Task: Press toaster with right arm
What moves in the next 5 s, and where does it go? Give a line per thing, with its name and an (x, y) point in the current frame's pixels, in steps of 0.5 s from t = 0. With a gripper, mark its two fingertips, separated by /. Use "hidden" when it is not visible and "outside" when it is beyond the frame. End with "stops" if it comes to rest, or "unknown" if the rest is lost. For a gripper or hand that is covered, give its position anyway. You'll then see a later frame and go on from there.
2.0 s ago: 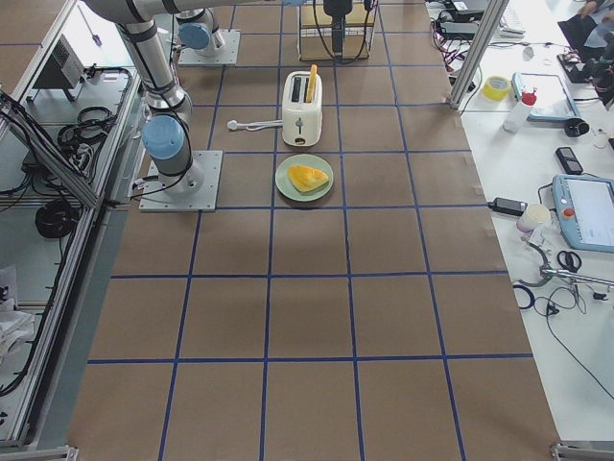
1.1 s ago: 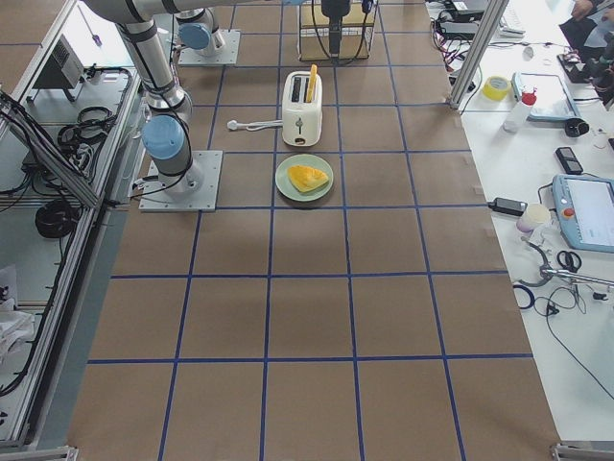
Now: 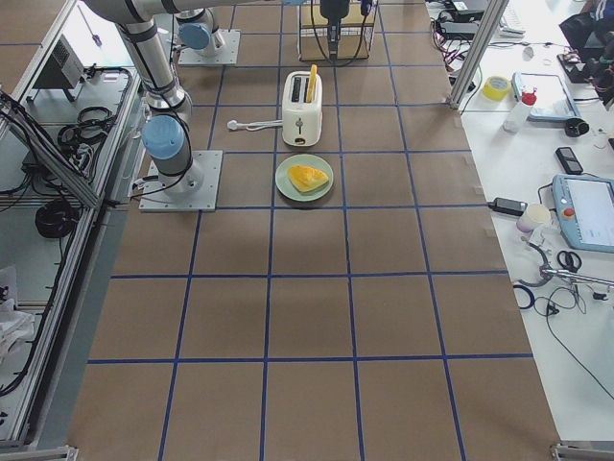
robot's right gripper: (334, 59)/(334, 61) (331, 64)/(331, 64) (318, 85)/(318, 85) (310, 103)/(310, 103) (305, 113)/(305, 113) (303, 110)/(303, 110) (303, 113)/(303, 113) (302, 119)/(302, 119) stops

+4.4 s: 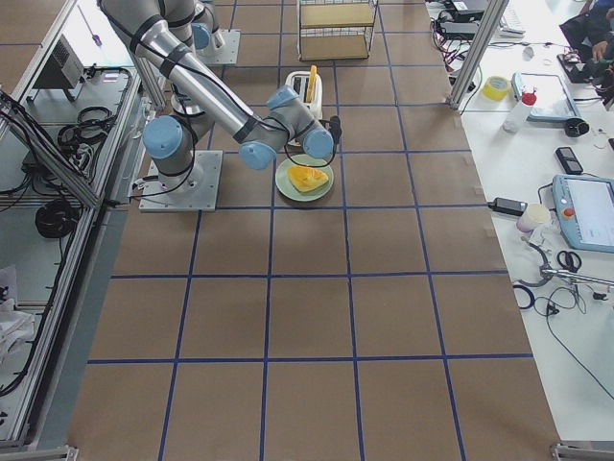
robot's right gripper: (301, 122)/(301, 122) (301, 121)/(301, 122) (301, 124)/(301, 124) (301, 126)/(301, 126) (300, 127)/(300, 127) (299, 129)/(299, 129) (298, 132)/(298, 132) (299, 134)/(299, 134) (300, 134)/(300, 134) (310, 129)/(310, 129) (323, 104)/(323, 104)

